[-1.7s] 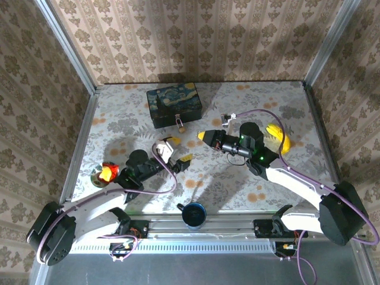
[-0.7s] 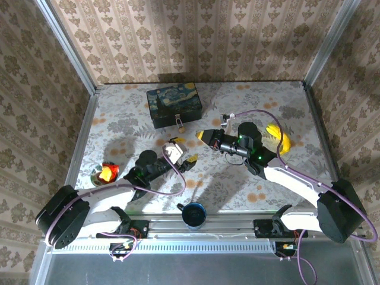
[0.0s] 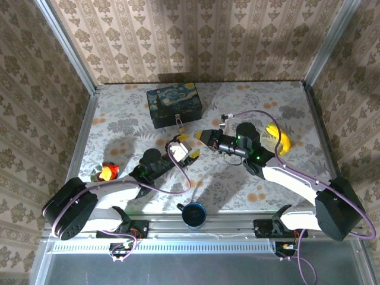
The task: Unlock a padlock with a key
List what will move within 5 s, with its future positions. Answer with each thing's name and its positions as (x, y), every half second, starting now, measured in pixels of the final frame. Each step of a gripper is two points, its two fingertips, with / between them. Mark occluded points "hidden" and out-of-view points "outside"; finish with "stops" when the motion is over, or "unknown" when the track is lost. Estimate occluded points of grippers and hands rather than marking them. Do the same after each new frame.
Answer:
robot's left gripper: (190, 137)/(200, 149) (191, 131)/(200, 140) (197, 132)/(199, 134) (194, 136)/(195, 137) (186, 141)/(186, 141) (185, 148)/(185, 148) (188, 150)/(189, 150) (195, 159)/(195, 159) (197, 163)/(197, 164) stops
robot's right gripper: (197, 133)/(197, 133) (196, 134)/(196, 134) (195, 134)/(195, 134) (195, 135)/(195, 135) (195, 132)/(199, 134) (199, 130)/(205, 132) (203, 134)/(210, 132) (201, 145)/(205, 141) (194, 156)/(196, 152) (189, 159)/(191, 156) (189, 160)/(190, 158)

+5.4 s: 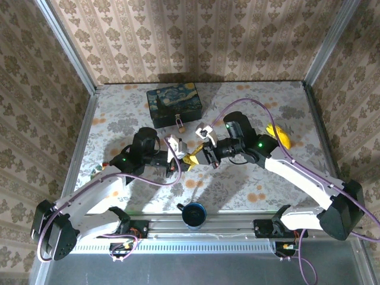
small silver key: hidden (192, 151) (195, 144) (196, 139) (196, 137) (196, 136) hidden hidden hidden hidden hidden
robot's left gripper: (196, 163)/(196, 163) (186, 142)/(191, 154) (177, 134)/(184, 143) (182, 139)/(189, 152) (188, 132)/(194, 141) (192, 131)/(195, 135) (195, 134)/(196, 135) (194, 135)/(194, 135) (192, 136)/(192, 136) (180, 130)/(180, 130) (183, 158)/(183, 158)
robot's right gripper: (191, 156)/(191, 156) (194, 148)/(194, 148) (199, 138)/(199, 138) (199, 134)/(199, 134) (200, 134)/(200, 134) (200, 132)/(200, 132) (200, 132)/(200, 132) (200, 130)/(200, 130) (198, 130)/(202, 132) (207, 130)/(214, 127) (194, 149)/(204, 143)

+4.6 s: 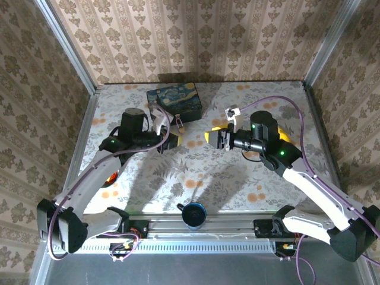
small silver key: hidden (183, 162) (183, 163) (184, 165) (184, 168) (185, 171) (187, 170) (188, 166) (188, 165) (196, 156) (214, 151)
robot's left gripper: (182, 139)/(183, 139) (182, 162)/(182, 162) (184, 167)/(184, 167) (184, 167)/(184, 167) (182, 167)/(183, 167) (185, 172)/(185, 173) (186, 173)/(186, 173) (187, 170)/(187, 170) (186, 168)/(186, 168) (160, 140)/(170, 143) (160, 142)/(174, 141)
robot's right gripper: (207, 132)/(214, 128) (192, 153)/(202, 146) (186, 156)/(196, 148) (184, 159)/(193, 152) (197, 150)/(203, 147) (194, 158)/(197, 152) (191, 164)/(191, 159) (189, 167)/(190, 162) (189, 164)/(189, 164) (197, 156)/(197, 156) (218, 147)/(218, 147)

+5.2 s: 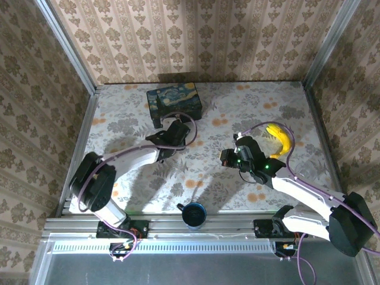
small silver key: (222, 152) (225, 151) (225, 149) (226, 147) (227, 147) (228, 148) hidden (227, 163) (226, 165) (221, 160) (214, 157)
Starry Night tin box: (175, 106) (175, 106) (175, 106) (175, 106) (175, 105) (176, 106) (181, 113) (185, 120) (188, 124) stops
robot's left gripper: (166, 139)/(180, 138) (171, 130)/(187, 128) (174, 123)/(189, 120) (175, 127)/(185, 124) (181, 127)/(186, 126) (180, 128)/(185, 128) (189, 137)/(194, 136) (193, 148)/(198, 147) (200, 151)/(204, 149) (204, 149)/(208, 146) (205, 148)/(209, 145)
robot's right gripper: (223, 153)/(223, 153) (228, 153)/(228, 153) (226, 150)/(226, 150) (227, 148)/(227, 148) (228, 148)/(228, 148) (230, 151)/(230, 151) (232, 159)/(232, 159) (228, 165)/(228, 165) (228, 167)/(228, 167) (225, 162)/(225, 162) (217, 159)/(217, 159)

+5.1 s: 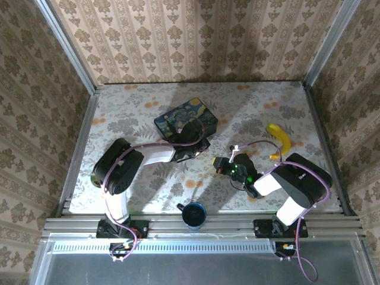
small silver key: (213, 157) (209, 153) stops
robot's right gripper: (215, 158)/(215, 158) (212, 154)/(212, 154) (212, 154)/(212, 154) (211, 153)/(211, 153) (211, 152)/(211, 152) (210, 151)/(210, 151) (210, 150)/(210, 150) (209, 151)/(209, 151) (209, 151)/(209, 151) (211, 151)/(211, 151) (212, 150)/(212, 150)

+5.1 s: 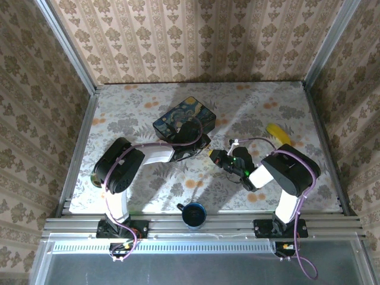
small silver key: (209, 150) (208, 148) (209, 150) (214, 153) (218, 154) (216, 154) (214, 154) (213, 153) stops
robot's right gripper: (211, 151)/(211, 151) (209, 150)/(209, 150) (209, 150)/(209, 150) (219, 154)/(219, 154) (218, 157)/(218, 157) (215, 158)/(215, 158) (215, 157)/(215, 157) (215, 155)/(215, 155) (213, 151)/(213, 151) (214, 150)/(221, 153) (216, 149)/(219, 150)

